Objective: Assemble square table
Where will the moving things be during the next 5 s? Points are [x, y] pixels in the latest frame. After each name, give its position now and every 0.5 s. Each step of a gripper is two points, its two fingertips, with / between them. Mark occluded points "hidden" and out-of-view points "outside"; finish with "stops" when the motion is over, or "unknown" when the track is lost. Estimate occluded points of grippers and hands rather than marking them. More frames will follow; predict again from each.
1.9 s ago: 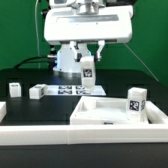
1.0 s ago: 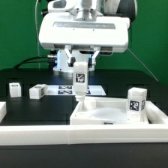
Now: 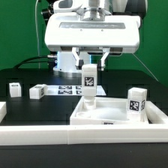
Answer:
white table leg: [89, 83] [86, 88] [83, 93] [83, 95] [83, 97] [83, 98] stops
gripper: [82, 69]/[96, 69] [80, 72]/[94, 73] [76, 78]/[90, 79] [77, 82]/[91, 83] [78, 84]/[91, 86] [78, 85]/[91, 86] [69, 85]/[99, 88] [70, 84]/[100, 87] [72, 83]/[102, 84] [70, 86]/[100, 86] [70, 88]/[100, 87]

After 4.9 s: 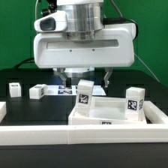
white table leg: [85, 98] [84, 98] [83, 98] [82, 98] [86, 99] [94, 100] [97, 101] stops
white square tabletop: [108, 113] [108, 113] [108, 113] [109, 113] [112, 113] [118, 114] [119, 114] stops
white table leg: [135, 104] [135, 104] [135, 104] [136, 104] [140, 105] [146, 104] [148, 103] stops
gripper: [71, 87]/[101, 86] [67, 89]/[98, 88] [75, 88]/[89, 88] [76, 88]/[89, 89] [79, 88]/[89, 90] [92, 89]/[96, 91] [97, 89]/[97, 92] [97, 88]/[98, 93] [92, 88]/[108, 93] [88, 89]/[113, 93] [83, 89]/[114, 91]

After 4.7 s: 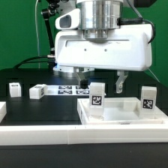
gripper: [86, 89]/[114, 92] [83, 90]/[114, 91] [84, 90]/[109, 90] [89, 90]/[104, 90] [90, 90]/[102, 91] [94, 90]/[101, 92] [99, 89]/[101, 92] [100, 89]/[101, 93] [96, 87]/[111, 94] [90, 88]/[114, 93] [85, 89]/[115, 92]

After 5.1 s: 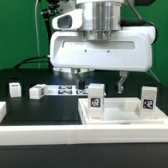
gripper: [83, 90]/[115, 92] [90, 90]/[105, 91] [90, 90]/[104, 91] [92, 90]/[102, 93] [98, 91]/[103, 93] [98, 91]/[102, 94] [89, 92]/[107, 97] [85, 92]/[111, 96] [83, 93]/[114, 95] [81, 94]/[113, 94] [82, 94]/[109, 94]

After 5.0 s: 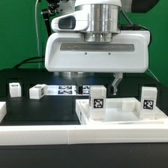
white table leg: [98, 103] [95, 103] [93, 103] [96, 104] [98, 104] stops
gripper: [82, 94]/[109, 94] [88, 94]/[103, 94] [87, 94]/[99, 95] [92, 94]/[99, 96] [98, 94]/[99, 96] [98, 93]/[100, 97] [91, 93]/[108, 97] [87, 93]/[112, 97] [86, 94]/[117, 96] [84, 94]/[116, 95] [92, 95]/[107, 95]

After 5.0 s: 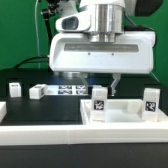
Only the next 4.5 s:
gripper: [92, 95]/[107, 95] [92, 94]/[106, 96] [93, 94]/[102, 96] [95, 94]/[100, 96] [99, 94]/[99, 96] [101, 94]/[98, 97] [96, 93]/[105, 98] [89, 94]/[109, 97] [86, 94]/[114, 97] [84, 94]/[115, 96]

